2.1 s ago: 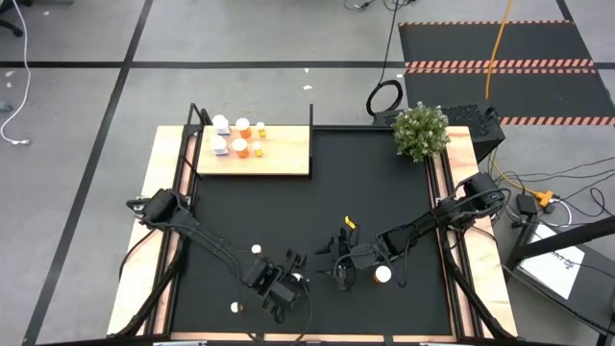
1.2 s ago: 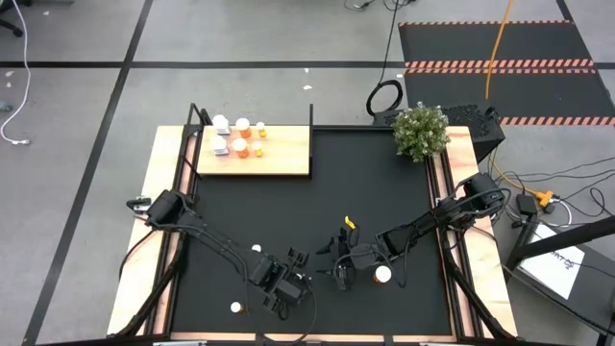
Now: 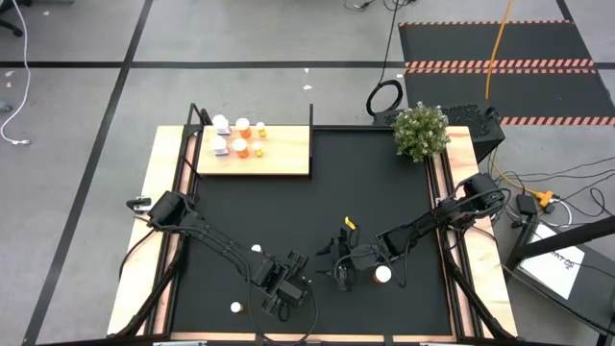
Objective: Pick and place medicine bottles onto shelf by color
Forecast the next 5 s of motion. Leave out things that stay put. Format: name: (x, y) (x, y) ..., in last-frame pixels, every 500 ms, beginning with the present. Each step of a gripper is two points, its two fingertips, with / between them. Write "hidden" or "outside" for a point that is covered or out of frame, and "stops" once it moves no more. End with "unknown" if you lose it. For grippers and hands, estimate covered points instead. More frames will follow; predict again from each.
orange bottle with white cap: hidden hidden hidden hidden (274, 161) (275, 143) (277, 126) hidden hidden hidden hidden
left gripper: (302, 274)/(295, 287) (296, 272)/(289, 286) (290, 240)/(284, 254) (283, 200)/(280, 215) (276, 161)/(275, 176) (276, 136)/(276, 151) (277, 118)/(278, 133) stops

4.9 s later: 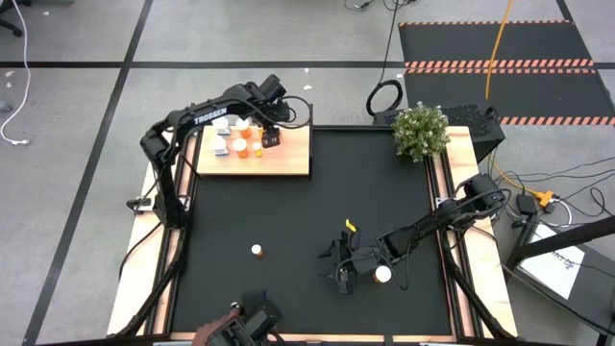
large amber bottle with white cap: (381, 276) (381, 276) (381, 276) (381, 276) (381, 276) (381, 276) (381, 276) (381, 276) (381, 276) (381, 276) (348, 264)
left gripper: (275, 121)/(276, 135) (274, 119)/(276, 137) (276, 136)/(276, 158) (279, 154)/(276, 179) (281, 196)/(278, 222) (279, 205)/(275, 232) (282, 205)/(278, 231) (288, 205)/(285, 229) (290, 205)/(288, 228) (290, 205)/(288, 228) (295, 205)/(294, 228)
right gripper: (317, 257)/(319, 275) (317, 258)/(319, 276) (318, 258)/(319, 276) (318, 258)/(319, 276) (336, 254)/(337, 273) (374, 259)/(377, 285) (378, 268)/(380, 296) (378, 268)/(378, 295) (379, 263)/(374, 287) (378, 264)/(373, 284) (373, 267)/(371, 275)

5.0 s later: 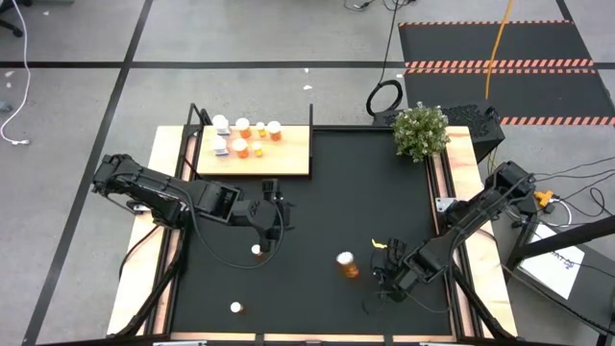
large amber bottle with white cap: (348, 264) (302, 266) (277, 280) hidden hidden hidden hidden hidden hidden hidden hidden
left gripper: (295, 205)/(294, 228) (295, 205)/(294, 228) (275, 245)/(263, 269) (267, 290)/(252, 312) (271, 288)/(256, 311) (269, 288)/(254, 310) (267, 287)/(252, 310) (265, 290)/(254, 308) (265, 291)/(256, 305) (271, 285)/(261, 299) (283, 275)/(275, 289)
right gripper: (373, 267)/(371, 275) (351, 253)/(351, 262) (324, 253)/(326, 259) (325, 255)/(327, 259) (327, 257)/(329, 259) (327, 257)/(329, 259) (328, 257)/(329, 259) (328, 257)/(329, 259) (328, 257)/(329, 259) (328, 257)/(329, 259) (320, 257)/(322, 272)

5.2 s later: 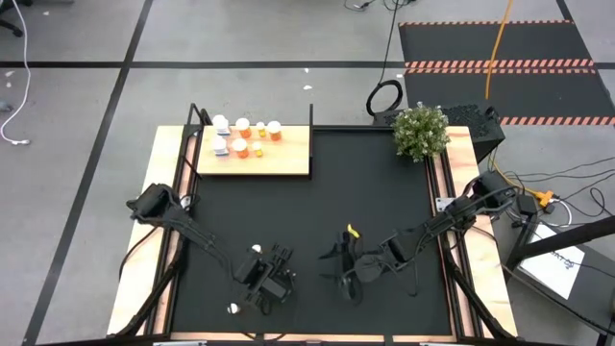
large amber bottle with white cap: hidden hidden hidden hidden hidden hidden (302, 245) (313, 246) (345, 222) (352, 212) (350, 214)
left gripper: (287, 271)/(280, 285) (304, 251)/(298, 267) (308, 244)/(302, 259) (309, 241)/(303, 256) (309, 239)/(303, 258) (309, 237)/(301, 261) (298, 228)/(289, 257) (281, 203)/(279, 235) (295, 204)/(294, 231) (306, 198)/(307, 227) (322, 200)/(317, 230)
right gripper: (318, 258)/(320, 276) (310, 250)/(315, 269) (308, 244)/(309, 263) (307, 238)/(304, 257) (308, 240)/(304, 255) (309, 241)/(305, 254) (309, 242)/(305, 254) (319, 243)/(317, 256) (354, 215)/(352, 234) (359, 204)/(359, 221) (357, 205)/(357, 223)

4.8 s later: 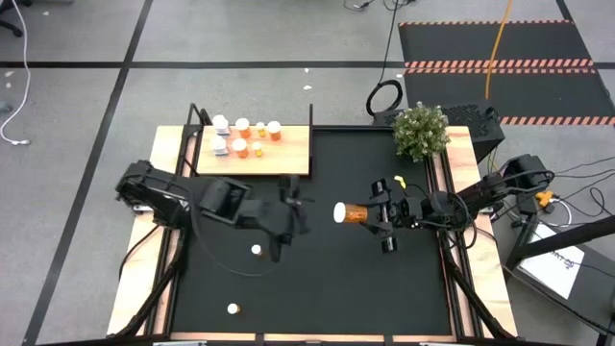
large amber bottle with white cap: (351, 213) (349, 215) (349, 216) (349, 216) (349, 216) (349, 215) (349, 215) (348, 214) (342, 215) (316, 193) (294, 161)
left gripper: (315, 201)/(310, 231) (335, 199)/(331, 229) (341, 205)/(335, 232) (342, 205)/(337, 230) (342, 205)/(338, 229) (342, 205)/(339, 228) (342, 204)/(339, 227) (342, 204)/(339, 226) (336, 205)/(333, 226) (313, 183)/(311, 203) (293, 152)/(292, 170)

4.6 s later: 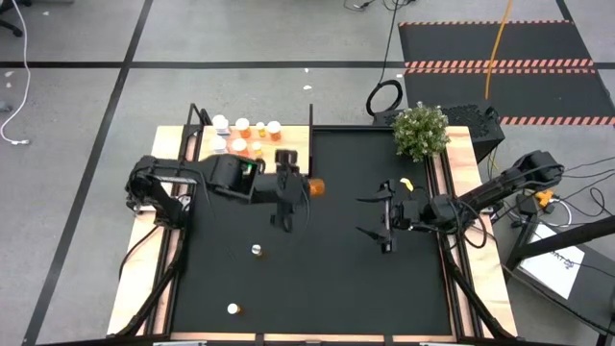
large amber bottle with white cap: (310, 187) (290, 154) (279, 141) hidden (271, 148) stops
left gripper: (307, 178)/(306, 197) (289, 146)/(288, 163) (279, 131)/(279, 148) (276, 135)/(276, 151) (273, 137)/(273, 154) (272, 138)/(271, 154) (271, 138)/(270, 155) (272, 137)/(271, 155) (274, 135)/(273, 157) (272, 136)/(270, 161) (262, 145)/(257, 172)

